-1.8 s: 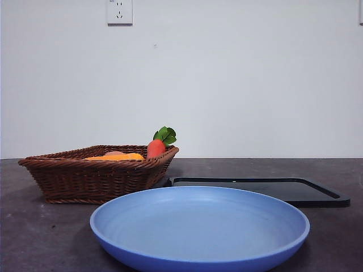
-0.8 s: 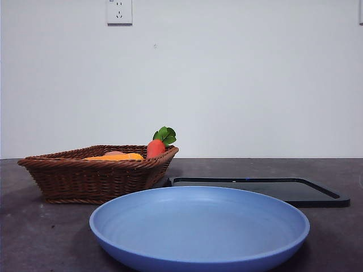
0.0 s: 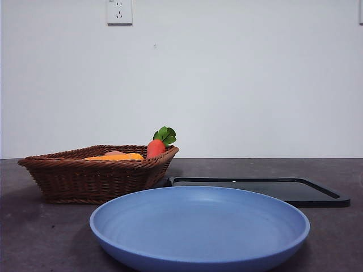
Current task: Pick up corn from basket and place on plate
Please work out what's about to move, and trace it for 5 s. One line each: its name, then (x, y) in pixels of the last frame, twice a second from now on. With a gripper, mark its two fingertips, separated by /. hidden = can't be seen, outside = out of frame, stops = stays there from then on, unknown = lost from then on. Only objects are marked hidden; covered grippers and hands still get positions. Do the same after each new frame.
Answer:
blue plate: (200, 229) (200, 229) (200, 229) (200, 229) (202, 231) (224, 221) (248, 160) (271, 94) (283, 74) (287, 74) (258, 140)
orange-yellow corn cob: (109, 166) (109, 166) (109, 166) (109, 166) (109, 166) (109, 166) (109, 166) (109, 166) (110, 167) (115, 151) (132, 69)
left gripper: outside outside (3, 31)/(0, 60) (3, 31)/(0, 60) (8, 31)/(0, 60) (34, 27)/(11, 57) (79, 74)/(55, 83) (107, 139)/(95, 134) (116, 174)/(102, 167) (126, 163)/(110, 155) (149, 74)/(115, 63)
right gripper: outside outside (277, 152)/(303, 170) (264, 206)/(293, 211) (270, 217)/(287, 216) (287, 193)/(297, 191) (312, 129)/(323, 127) (347, 69)/(352, 69) outside outside (318, 133)/(326, 131)

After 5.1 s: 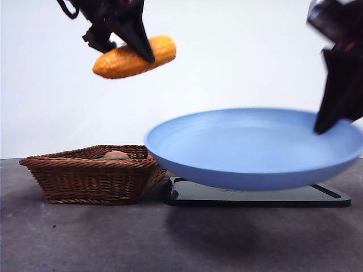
blue plate: (254, 149) (236, 160) (232, 166) (239, 164) (243, 170) (246, 177) (245, 180) stops
orange-yellow corn cob: (134, 57) (190, 105) (213, 143) (251, 155) (256, 164) (253, 173) stops
left gripper: (153, 62)/(115, 50) (210, 112)/(176, 100) (235, 147)/(199, 138) (223, 74)/(196, 90) outside outside outside outside outside outside outside
right gripper: (318, 133)/(326, 131) (298, 157)/(306, 156) (295, 164)/(302, 163) (300, 161)/(308, 161) (298, 168)/(305, 168) (293, 174)/(301, 176) (291, 155)/(309, 165) (324, 79)/(342, 87) outside outside outside

